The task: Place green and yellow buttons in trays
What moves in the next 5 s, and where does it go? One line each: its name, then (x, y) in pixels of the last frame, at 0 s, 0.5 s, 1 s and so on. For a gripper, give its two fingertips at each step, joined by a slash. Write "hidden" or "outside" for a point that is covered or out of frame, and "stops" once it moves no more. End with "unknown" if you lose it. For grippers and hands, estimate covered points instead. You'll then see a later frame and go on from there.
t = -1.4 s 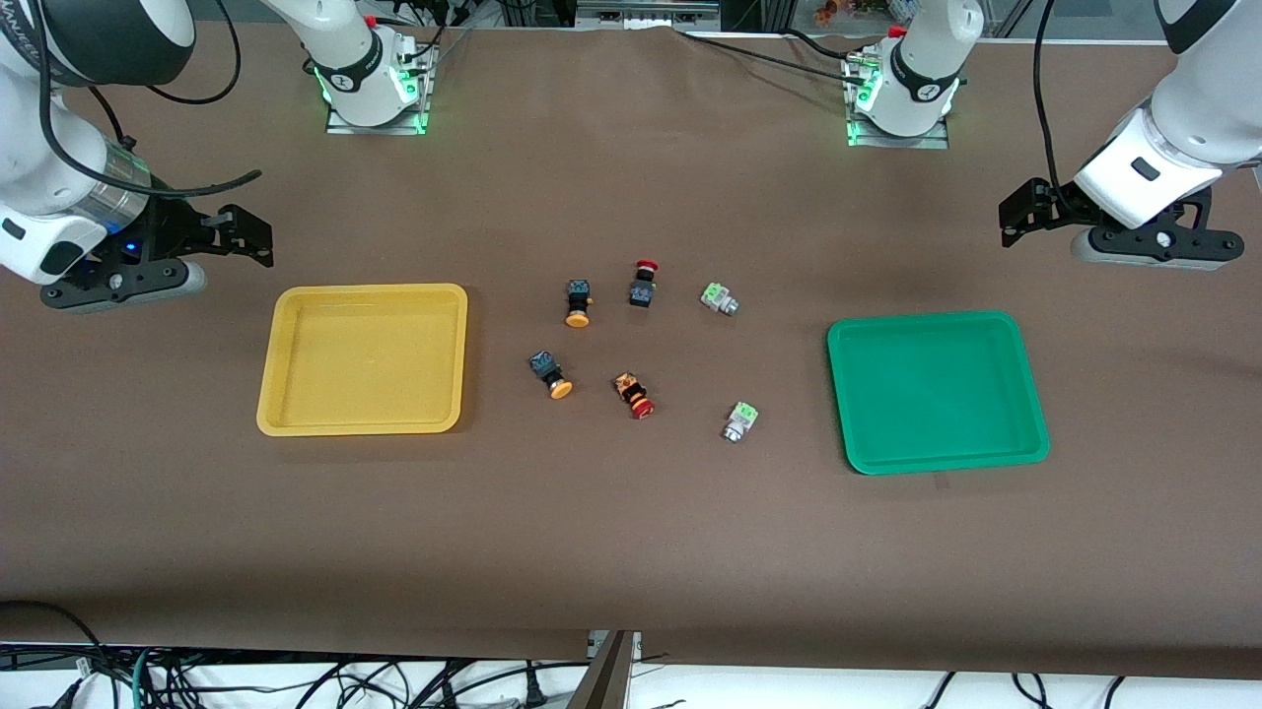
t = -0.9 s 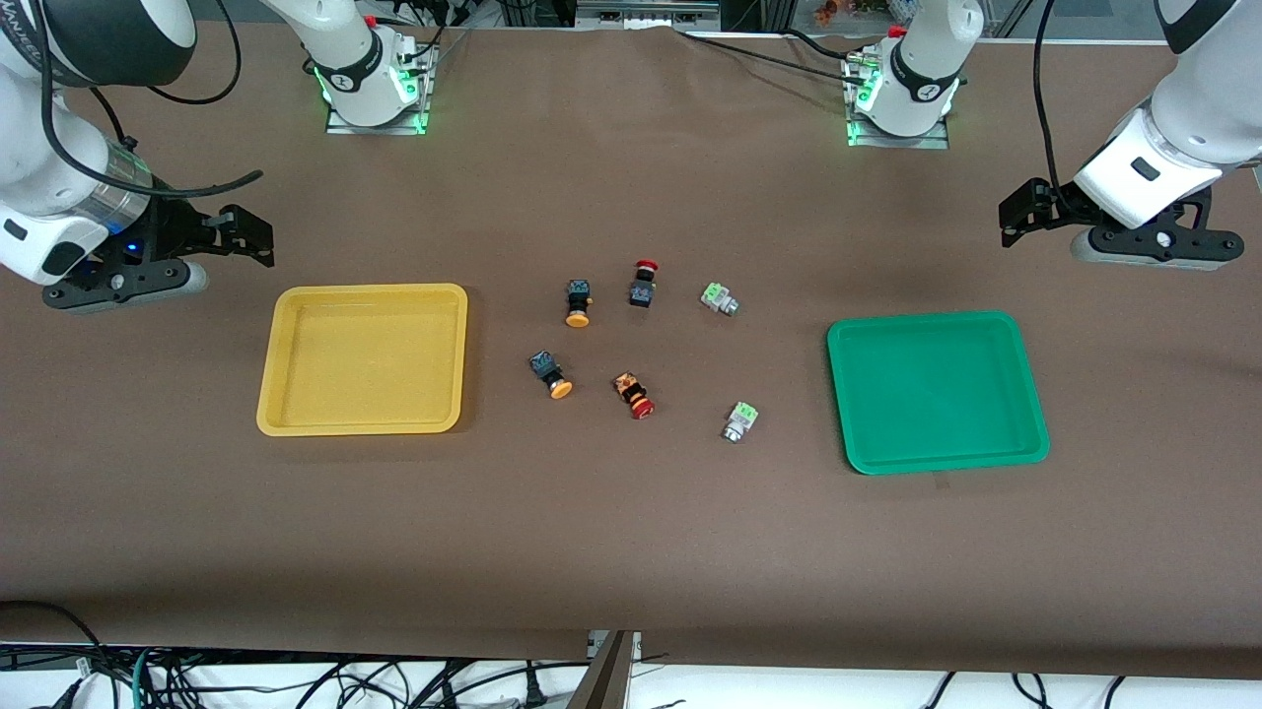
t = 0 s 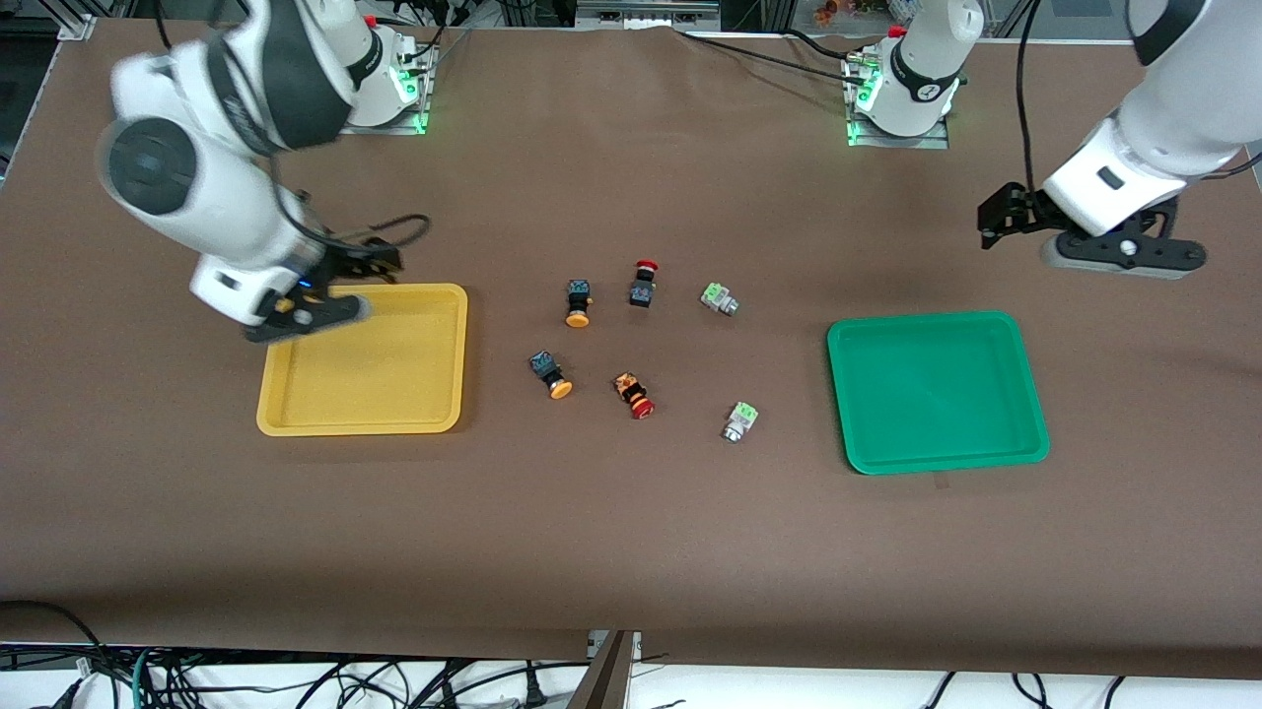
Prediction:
yellow button with black body: (550, 374) (550, 374) (550, 374) (537, 375) (465, 370) (369, 370) stops
green button with white body: (739, 421) (739, 421) (739, 421) hidden hidden hidden hidden hidden (891, 406) stops
robot's left gripper: (986, 243)/(1063, 251) (859, 308)/(922, 327) (748, 400)/(800, 423) (711, 401)/(759, 425) (726, 414)/(759, 432) (760, 401)/(782, 412) (887, 396)/(908, 406) (870, 386)/(907, 406) (802, 329)/(858, 332) (725, 323)/(768, 299) (700, 313)/(736, 288)
robot's right gripper: (322, 294)/(387, 278) (474, 363)/(527, 344) (524, 377)/(572, 358) (539, 376)/(563, 367) (464, 367)/(489, 358) (361, 373)/(386, 364) (356, 355)/(397, 344) (481, 312)/(524, 311) (546, 300)/(588, 304) (562, 302)/(600, 306) (549, 308)/(572, 310)

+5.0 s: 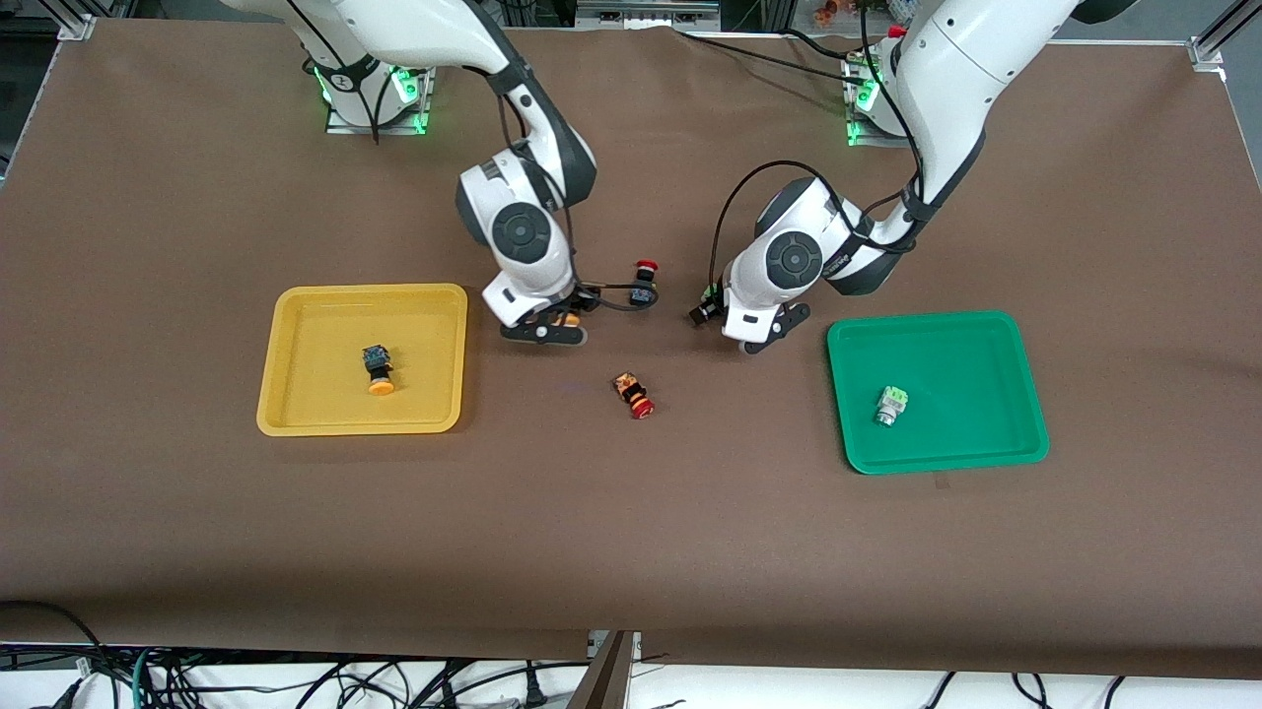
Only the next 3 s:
yellow button with black body: (568, 305) (447, 342) (423, 350) stops
green button with white body: (720, 299) (720, 299) hidden hidden (952, 380) stops
robot's left gripper: (699, 313)/(737, 287) (712, 311)/(730, 299) (812, 332)/(836, 323) (931, 374)/(956, 376) (924, 383)/(974, 392) (973, 348)/(1049, 355) (1037, 308)/(1120, 313)
robot's right gripper: (553, 307)/(576, 309) (437, 339)/(463, 336) (409, 350)/(435, 347) (396, 345)/(447, 340) (321, 299)/(383, 291) (251, 274)/(320, 264) (236, 279)/(305, 269)

